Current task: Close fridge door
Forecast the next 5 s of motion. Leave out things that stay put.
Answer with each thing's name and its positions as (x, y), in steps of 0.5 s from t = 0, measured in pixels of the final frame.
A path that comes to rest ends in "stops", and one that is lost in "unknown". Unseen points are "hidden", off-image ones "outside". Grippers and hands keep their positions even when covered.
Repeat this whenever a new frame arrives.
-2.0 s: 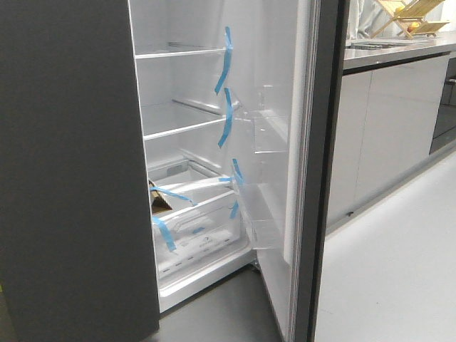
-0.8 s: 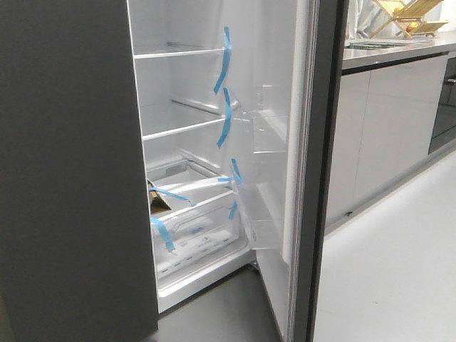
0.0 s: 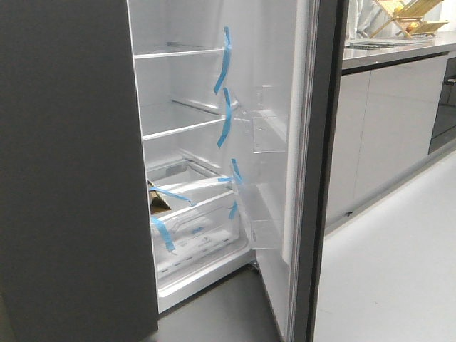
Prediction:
dark gray fridge door: (291, 160) (278, 169) (296, 170) (316, 171) (325, 172) stops

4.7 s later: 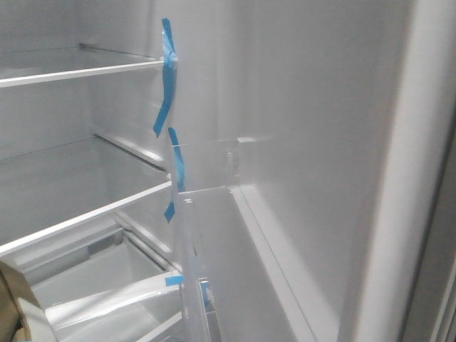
dark gray fridge door: (324, 172) (324, 172) (324, 172) (324, 172) (324, 172) (324, 172) (318, 174) (295, 174) (241, 172) (165, 171) (141, 170)

